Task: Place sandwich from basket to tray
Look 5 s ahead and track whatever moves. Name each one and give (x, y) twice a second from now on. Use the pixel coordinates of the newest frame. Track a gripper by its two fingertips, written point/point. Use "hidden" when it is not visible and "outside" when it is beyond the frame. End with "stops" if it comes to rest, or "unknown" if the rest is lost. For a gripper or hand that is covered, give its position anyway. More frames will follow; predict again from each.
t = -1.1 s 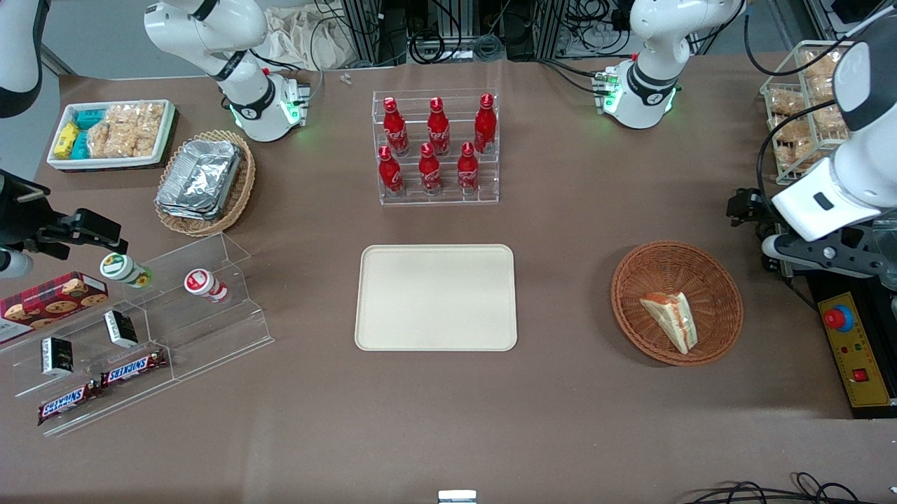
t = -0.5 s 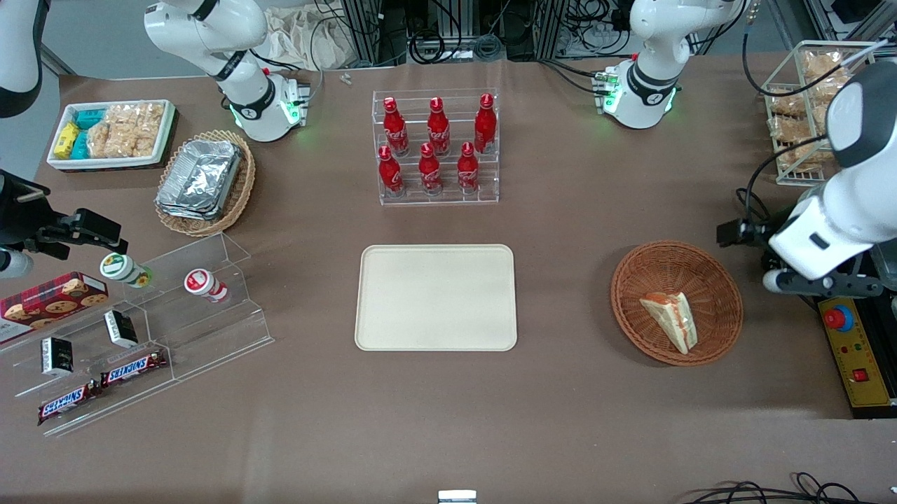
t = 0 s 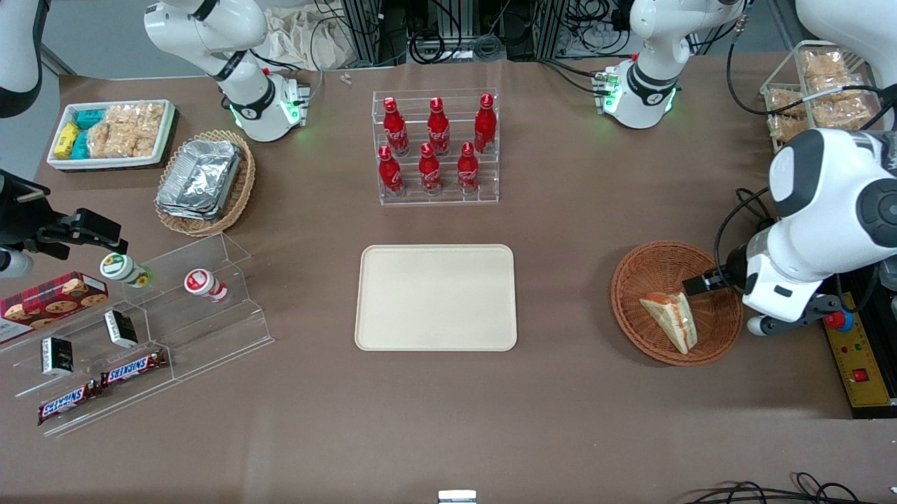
triangular sandwich: (671, 319) (671, 319) (671, 319) (671, 319) (671, 319) (680, 311) (687, 287) (642, 269) (545, 292) (504, 305) (497, 304)
gripper: (692, 295)/(735, 279) (678, 308)/(713, 288) (675, 327)/(704, 302) (665, 327)/(694, 302) (661, 323)/(682, 305) (670, 316)/(679, 308) (697, 279)/(705, 273) (648, 257)/(658, 254) (536, 283)/(545, 281) (483, 288)/(490, 287) (486, 295)/(500, 294)

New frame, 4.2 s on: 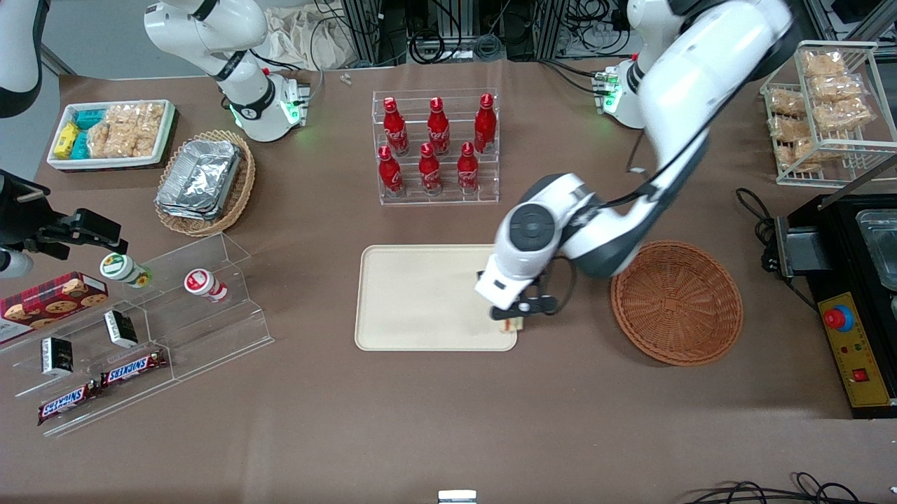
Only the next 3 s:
triangular sandwich: (509, 305) (502, 305) (495, 304) stops
gripper: (504, 288)/(512, 287) (483, 290)/(491, 289) (485, 296)/(509, 294) (517, 293)/(560, 283) (635, 271)/(685, 263) (692, 246)/(745, 246) (695, 233)/(747, 235)

